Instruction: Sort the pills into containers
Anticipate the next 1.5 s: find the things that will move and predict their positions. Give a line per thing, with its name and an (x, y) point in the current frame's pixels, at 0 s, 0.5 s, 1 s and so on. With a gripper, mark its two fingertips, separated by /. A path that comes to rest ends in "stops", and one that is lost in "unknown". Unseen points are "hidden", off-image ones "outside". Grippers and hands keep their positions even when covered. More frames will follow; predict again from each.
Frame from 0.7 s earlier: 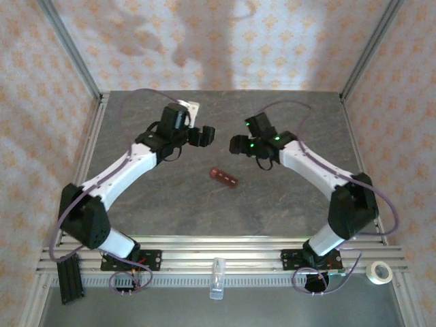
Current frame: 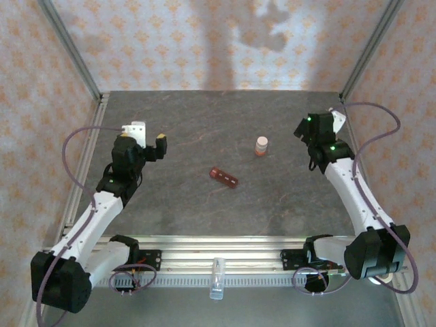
robot's left gripper: (133, 134)/(160, 135) (134, 156)/(159, 157) (135, 150)/(159, 150) (135, 150)/(158, 149)
robot's right gripper: (307, 127)/(331, 141) (313, 143)/(335, 155) (298, 155)/(321, 162) (299, 150)/(322, 157)

